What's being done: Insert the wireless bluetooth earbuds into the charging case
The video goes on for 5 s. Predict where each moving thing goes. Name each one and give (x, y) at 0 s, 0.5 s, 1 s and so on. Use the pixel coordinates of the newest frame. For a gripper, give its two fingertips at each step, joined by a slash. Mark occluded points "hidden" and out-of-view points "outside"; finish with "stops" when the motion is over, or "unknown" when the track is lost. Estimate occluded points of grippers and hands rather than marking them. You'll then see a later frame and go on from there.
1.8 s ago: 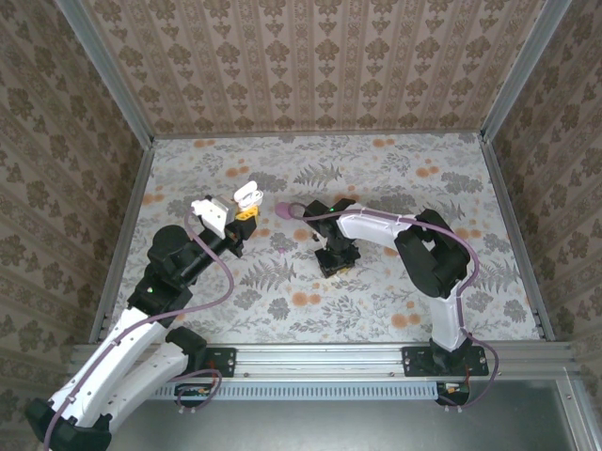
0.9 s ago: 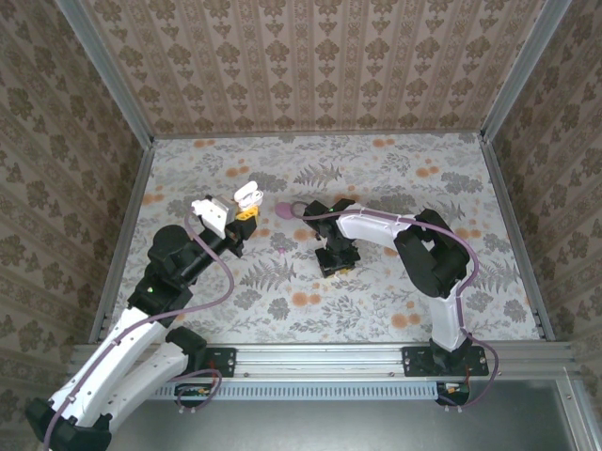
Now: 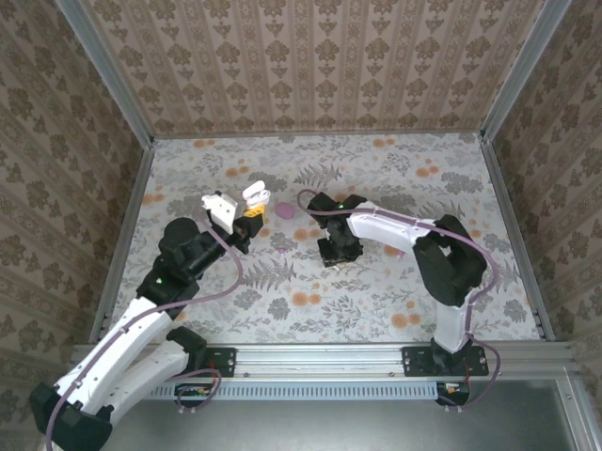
white charging case: (256, 195) (281, 195) (295, 196) (308, 196) hidden hidden hidden hidden hidden hidden (318, 191)
white earbud: (336, 268) hidden hidden hidden hidden hidden hidden hidden hidden hidden (325, 194)
robot's left gripper: (257, 202)/(263, 206) (281, 203)/(286, 207) (304, 201)/(309, 205) (311, 201)/(316, 206) stops
robot's right gripper: (332, 264)/(341, 262) (333, 222)/(343, 222) (330, 188)/(340, 189) (318, 179)/(327, 181) (307, 187)/(316, 188) (301, 190)/(310, 191) (301, 190)/(310, 191) (303, 191)/(312, 192) (303, 191)/(313, 192) (304, 191)/(316, 192) (323, 178)/(337, 179)

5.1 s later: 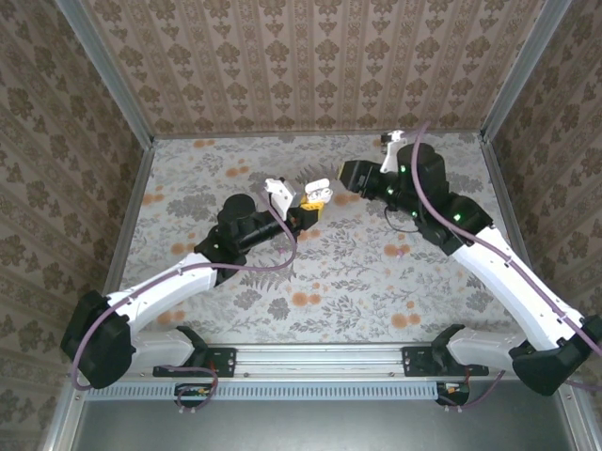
white charging case: (318, 191) (333, 197) (336, 199) (336, 203) (338, 206) (346, 210) (351, 217) (349, 227) stops
white earbud: (325, 194) (340, 199) (342, 202) (343, 205) hidden hidden hidden hidden hidden hidden hidden
robot's left gripper: (318, 199)/(323, 204) (332, 204)/(335, 210) (335, 205)/(337, 212) (335, 208)/(337, 214) (333, 205)/(336, 212) (340, 208)/(344, 212) (348, 224)/(352, 226) (346, 232)/(352, 232) (335, 231)/(346, 232) (314, 217)/(328, 219) (228, 210)/(244, 207)
robot's right gripper: (342, 168)/(356, 171) (342, 177)/(355, 180) (337, 171)/(351, 174) (334, 182)/(347, 184) (340, 190)/(354, 192) (383, 193)/(399, 200) (379, 200)/(394, 207) (379, 203)/(394, 211) (380, 203)/(394, 212) (365, 200)/(379, 207) (294, 213)/(308, 207)

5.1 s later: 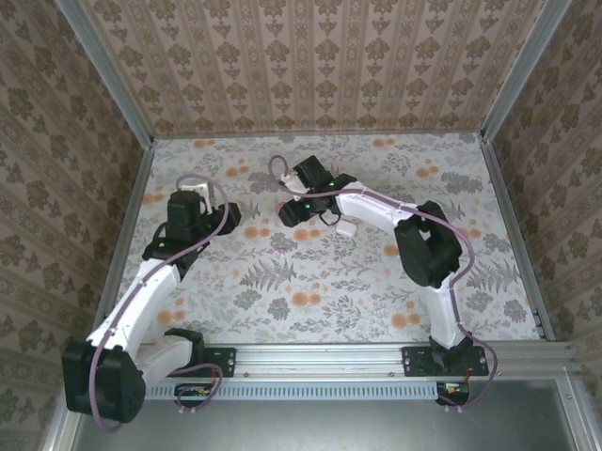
pink charging case: (285, 210) (285, 210) (285, 210) (285, 211) (296, 207) (312, 206) (316, 217) stops
robot's left gripper: (218, 212)/(235, 209) (209, 216)/(226, 212) (210, 213)/(225, 209) (211, 212)/(226, 207) (244, 200)/(257, 204) (287, 209)/(292, 225) (306, 216)/(306, 236) (309, 215)/(309, 235) (311, 217)/(311, 233) stops
robot's right gripper: (285, 217)/(298, 208) (281, 220)/(293, 207) (282, 222)/(291, 210) (285, 223)/(291, 215) (296, 211)/(301, 203) (318, 220)/(322, 210) (319, 230)/(321, 218) stops

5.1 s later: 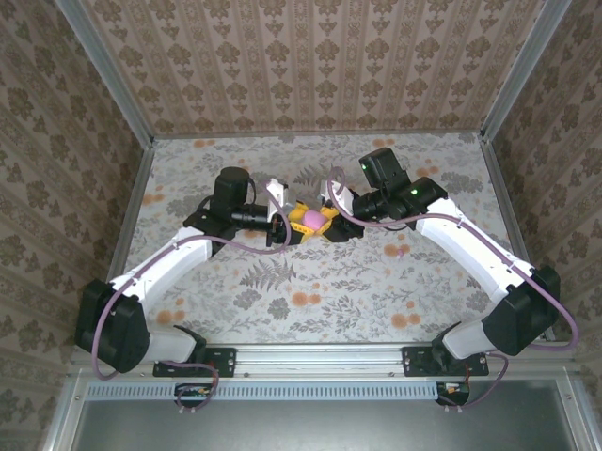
pink charging case: (314, 220) (317, 217) (313, 197) (314, 187) (314, 181) stops
robot's left gripper: (313, 219)/(313, 232) (313, 215)/(314, 227) (308, 198)/(312, 208) (311, 185)/(317, 195) (309, 180)/(315, 189) (309, 180)/(315, 189) (309, 180)/(315, 188) (311, 181)/(317, 190) stops
robot's right gripper: (318, 232)/(319, 220) (320, 233)/(323, 215) (333, 185)/(347, 176) (327, 175)/(336, 179) (326, 189)/(334, 187) (322, 190)/(331, 188) (321, 184)/(330, 182) (321, 172)/(331, 170) (331, 159)/(344, 158) (409, 197)/(418, 203) (405, 247)/(412, 254)

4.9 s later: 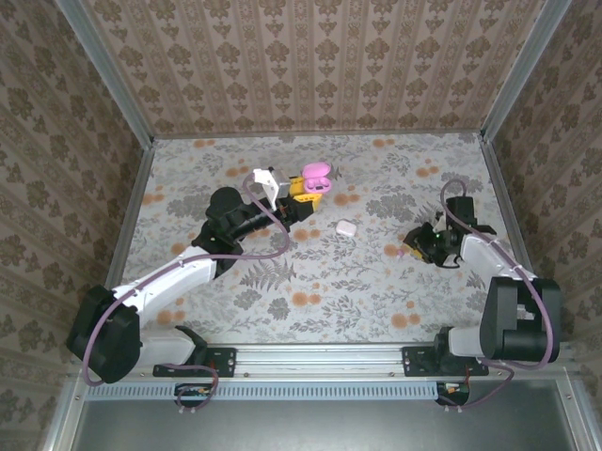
pink earbud: (400, 254) (400, 254) (397, 255) (395, 256) (388, 256) (384, 255) stops
robot's right gripper: (406, 243)/(412, 250) (401, 247)/(408, 254) (393, 244)/(402, 251) (389, 250)/(398, 257) (378, 254)/(389, 261) (386, 244)/(395, 249) (387, 249)/(395, 253) (387, 251)/(394, 254) (385, 251)/(392, 254) stops

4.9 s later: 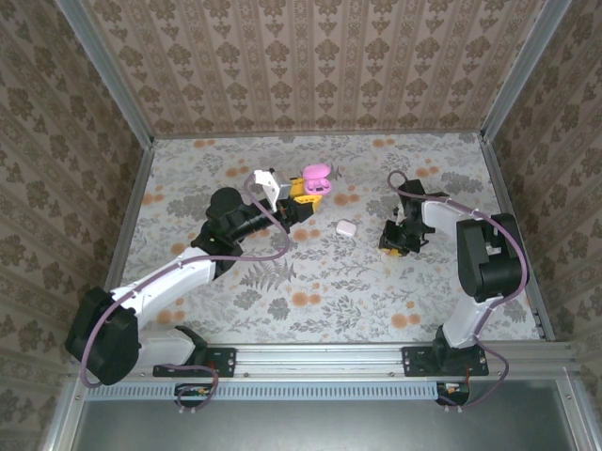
pink earbud: (385, 251) hidden hidden hidden hidden (327, 189) hidden hidden hidden hidden hidden
robot's right gripper: (382, 250)/(388, 252) (382, 249)/(387, 251) (382, 230)/(387, 232) (368, 187)/(375, 188) (343, 184)/(349, 183) (331, 189)/(337, 187) (328, 189)/(334, 186) stops

